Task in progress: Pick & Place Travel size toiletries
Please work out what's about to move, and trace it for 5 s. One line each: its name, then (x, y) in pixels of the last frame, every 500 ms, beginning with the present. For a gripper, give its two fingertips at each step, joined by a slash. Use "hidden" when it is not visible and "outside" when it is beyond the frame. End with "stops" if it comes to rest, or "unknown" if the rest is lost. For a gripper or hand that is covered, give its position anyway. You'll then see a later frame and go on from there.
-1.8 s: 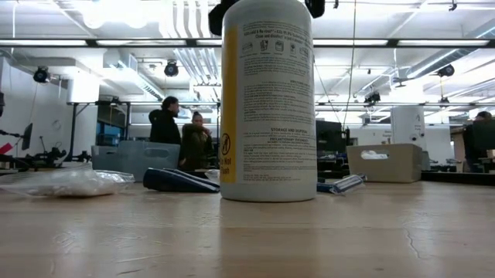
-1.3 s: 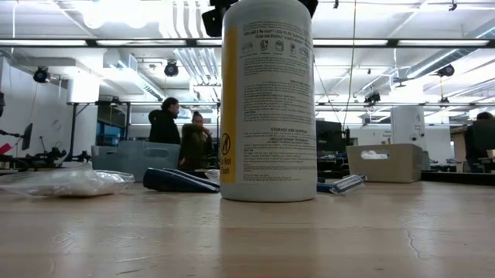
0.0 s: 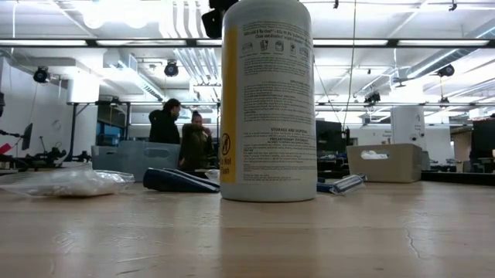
robot's left gripper: outside outside stops

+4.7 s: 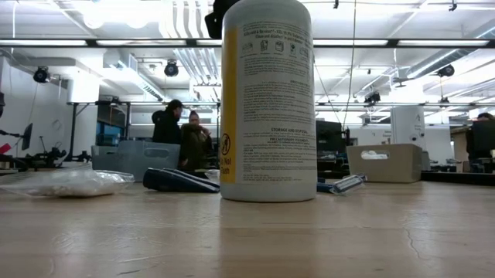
robot's left gripper: (260, 1)/outside (260, 1)/outside (260, 1)/outside (260, 1)/outside (260, 1)/outside (260, 1)/outside (260, 1)/outside (260, 1)/outside (260, 1)/outside (263, 5)/outside outside
robot's right gripper: outside outside outside outside outside outside outside outside outside outside (298, 16)/(298, 18)

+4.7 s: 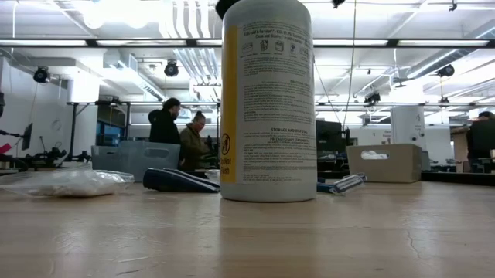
robot's left gripper: outside outside outside (122, 11)/outside (123, 17)/outside (125, 19)/outside (127, 26)/(117, 2) (128, 36)/(123, 12) (133, 44)/(129, 21) (141, 49)/(140, 27) (147, 60)/(148, 43)
robot's right gripper: outside (299, 24)/(298, 25) (293, 39)/(293, 41) (286, 55)/(286, 59) (282, 57)/(283, 62) (283, 59)/(285, 65) (300, 45)/(302, 53) (348, 38)/(347, 46) (369, 47)/(365, 55) (376, 53)/(371, 58) (374, 59)/(372, 61)

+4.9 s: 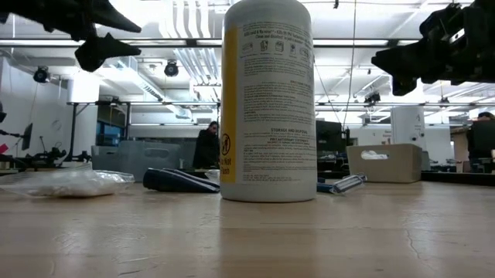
clear plastic bag with white contents: (66, 183) (66, 183) (66, 183) (66, 183) (66, 183) (67, 182) (90, 178) (132, 157) (161, 144) (201, 128) (235, 125)
robot's left gripper: (145, 60)/(147, 41) (155, 73)/(149, 57) (139, 127)/(128, 109) (130, 152)/(113, 138) (118, 169)/(101, 158) (112, 165)/(107, 163) (128, 150)/(127, 150) (156, 126)/(156, 126) (175, 120)/(175, 120) (208, 104)/(208, 104) (239, 102)/(239, 102)

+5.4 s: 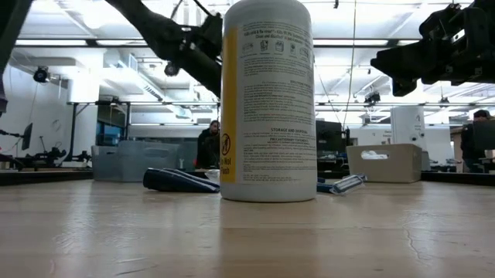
robot's left gripper: (258, 114)/(258, 114) (282, 130)/(283, 130) (282, 130)/(282, 131) (276, 124)/(279, 126) (256, 95)/(258, 95) (219, 87)/(220, 86) (193, 110)/(193, 107) (184, 126)/(183, 121) (188, 131)/(187, 125) (200, 155)/(199, 151) (192, 180)/(190, 178)

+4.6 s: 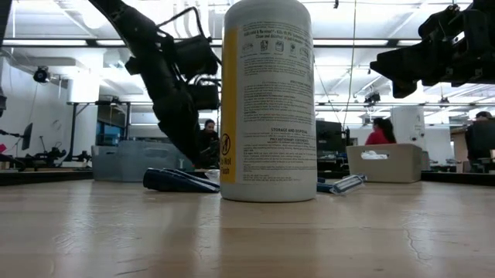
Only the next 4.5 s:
dark blue toiletry tube: (189, 177) (189, 177) (188, 176) (193, 154) (193, 103) (197, 76) (201, 68) (207, 66) (211, 67) (213, 67)
robot's left gripper: (198, 161)/(197, 157) (191, 182)/(190, 180) (192, 176)/(191, 175) (201, 152)/(200, 149) (200, 99)/(200, 96) (205, 74)/(206, 69) (208, 65)/(209, 61) (212, 63)/(214, 60) (218, 65)/(220, 63) (218, 64)/(220, 62)
robot's right gripper: (376, 60)/(370, 66) (377, 59)/(369, 67) (377, 58)/(369, 67) (376, 60)/(370, 66) (375, 61)/(371, 65) (374, 62)/(372, 64) (365, 63)/(364, 69) (342, 46)/(342, 54) (277, 39)/(278, 42) (241, 56)/(244, 63)

